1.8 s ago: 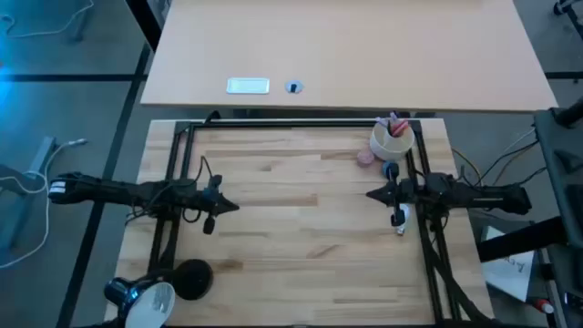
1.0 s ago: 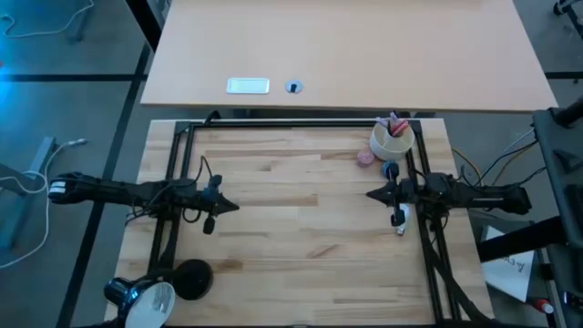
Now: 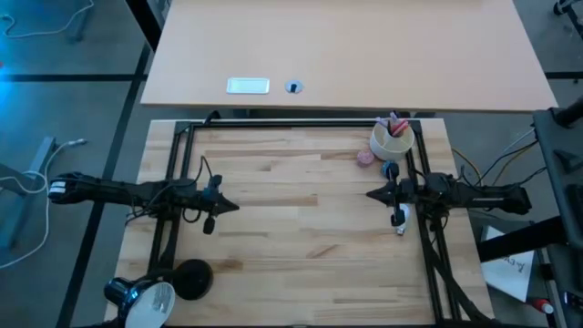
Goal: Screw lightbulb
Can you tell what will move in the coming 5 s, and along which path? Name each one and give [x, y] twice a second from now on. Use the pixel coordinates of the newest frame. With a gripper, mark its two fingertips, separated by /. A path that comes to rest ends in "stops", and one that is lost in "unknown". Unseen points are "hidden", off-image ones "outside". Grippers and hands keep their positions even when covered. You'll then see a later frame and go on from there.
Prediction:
white lightbulb: [400, 218] [400, 218] [400, 218] [400, 218] [400, 218] hidden hidden hidden hidden [341, 201] [334, 205]
robot's right gripper: [365, 195]/[365, 195] [366, 194]/[366, 194] [364, 192]/[365, 190] [377, 212]/[391, 204] [389, 236]/[406, 229] [385, 223]/[403, 221] [381, 220]/[396, 214] [382, 223]/[391, 219] [369, 224]/[377, 219] [331, 214]/[336, 207] [323, 221]/[326, 212]

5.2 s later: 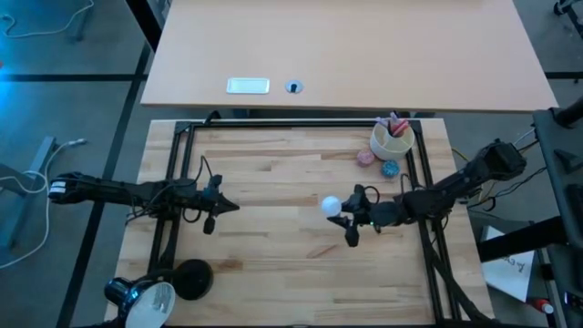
white lightbulb: [332, 207] [346, 198] [346, 200] [333, 198] [320, 195] [308, 187] [291, 190] [276, 198] [273, 206] [271, 214] [273, 224]
robot's left gripper: [239, 209]/[239, 209] [239, 209]/[239, 209] [239, 209]/[239, 209] [239, 209]/[239, 209] [241, 199]/[241, 199] [226, 213]/[226, 213] [214, 234]/[214, 234] [203, 245]/[203, 245] [178, 256]/[178, 256] [174, 259]/[176, 260] [163, 262]/[171, 264]
robot's right gripper: [327, 219]/[329, 210] [340, 210]/[341, 202] [341, 211]/[342, 203] [327, 207]/[329, 198] [316, 203]/[318, 194] [303, 193]/[306, 185] [290, 199]/[293, 189] [268, 205]/[271, 196] [267, 213]/[268, 204] [271, 228]/[271, 218] [274, 242]/[273, 232]

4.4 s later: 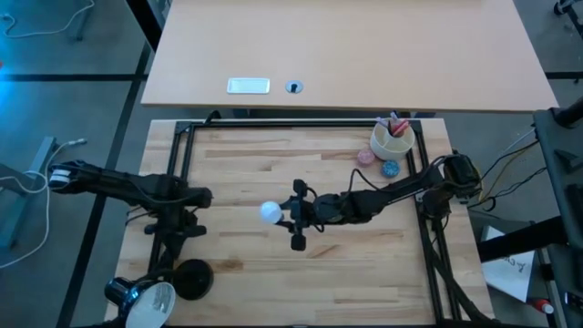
white lightbulb: [271, 212] [272, 222] [274, 231] [276, 241] [278, 243] [282, 241] [298, 230] [317, 229] [329, 237] [332, 242] [332, 241]
black gooseneck desk lamp: [159, 295] [159, 295] [159, 295] [159, 295] [161, 297] [169, 295] [202, 279] [252, 255] [287, 242] [286, 260] [276, 272]
robot's left gripper: [174, 259]/[175, 259] [166, 261]/[173, 262] [165, 267]/[175, 270] [167, 269]/[180, 273] [160, 274]/[172, 281] [174, 281]/[176, 283] [206, 264]/[209, 265] [255, 245]/[258, 245] [285, 230]/[291, 228] [278, 229]/[285, 228] [274, 221]/[280, 222]
robot's right gripper: [270, 222]/[270, 212] [274, 239]/[272, 229] [276, 244]/[274, 234] [277, 249]/[275, 239] [279, 255]/[277, 245] [283, 253]/[281, 243] [301, 238]/[300, 228] [318, 232]/[317, 222] [328, 247]/[327, 238] [331, 252]/[329, 242] [331, 253]/[329, 243]

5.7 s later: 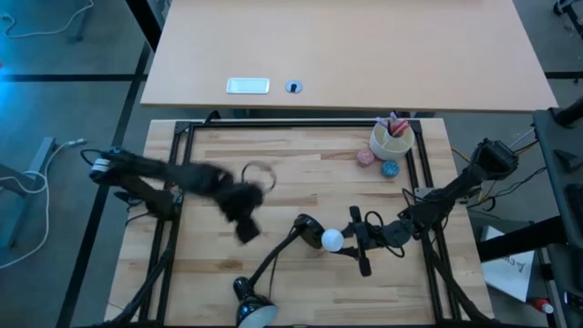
white lightbulb: [332, 241] [330, 230] [328, 220] [328, 220] [328, 220] [328, 220] [329, 218] [330, 216] [330, 214] [327, 213] [328, 208]
black gooseneck desk lamp: [273, 272] [273, 272] [273, 272] [274, 273] [279, 275] [280, 276] [278, 255] [277, 233] [276, 214] [277, 197] [277, 193]
robot's left gripper: [247, 226]/[251, 234] [229, 257]/[228, 269] [230, 281]/[226, 292] [243, 284]/[235, 303] [254, 286]/[245, 307] [261, 288]/[253, 309] [263, 282]/[259, 299] [260, 262]/[258, 282] [262, 210]/[264, 222] [259, 198]/[261, 212] [253, 190]/[252, 208]
robot's right gripper: [330, 251]/[329, 241] [325, 238]/[325, 229] [324, 234]/[324, 227] [324, 234]/[325, 227] [324, 233]/[325, 227] [324, 233]/[325, 227] [325, 233]/[326, 227] [331, 223]/[330, 214] [322, 231]/[322, 221] [322, 224]/[323, 215] [321, 222]/[322, 213]

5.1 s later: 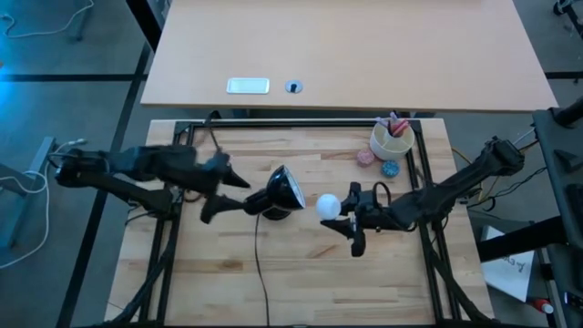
white lightbulb: [328, 207] [296, 226] [265, 235] [244, 215] [238, 211] [238, 212] [240, 215] [237, 215] [234, 215] [235, 239] [247, 250]
robot's left gripper: [250, 187]/[247, 205] [229, 200]/[214, 225] [237, 208]/[229, 234] [251, 207]/[244, 233] [255, 205]/[251, 228] [254, 213]/[251, 226] [254, 214]/[251, 226] [253, 213]/[251, 221] [238, 222]/[235, 229] [231, 246]/[229, 252] [243, 254]/[240, 261]
robot's right gripper: [321, 221]/[321, 211] [299, 229]/[298, 217] [251, 246]/[253, 232] [234, 219]/[235, 207] [233, 220]/[234, 208] [233, 225]/[233, 213] [234, 227]/[234, 215] [233, 226]/[234, 214] [241, 237]/[238, 215] [252, 249]/[247, 222] [260, 266]/[251, 241]

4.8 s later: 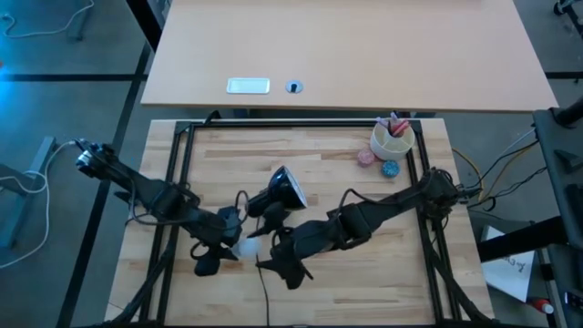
white lightbulb: [245, 248] [249, 252] [256, 257] [260, 261] [260, 260] [264, 259] [293, 234] [321, 212] [336, 201] [351, 191] [351, 190]
robot's left gripper: [239, 252]/[237, 258] [244, 255]/[241, 262] [250, 256]/[248, 263] [255, 259]/[253, 266] [255, 258]/[252, 266] [250, 255]/[246, 266] [241, 230]/[240, 244] [244, 210]/[246, 225] [258, 190]/[263, 216] [258, 179]/[269, 205] [260, 191]/[272, 215]
robot's right gripper: [257, 265]/[248, 238] [261, 266]/[252, 243] [265, 270]/[254, 249] [268, 272]/[258, 255] [267, 271]/[258, 256] [267, 270]/[258, 253] [294, 249]/[287, 230] [336, 209]/[332, 189] [348, 203]/[344, 184] [353, 202]/[349, 183] [353, 201]/[349, 182]

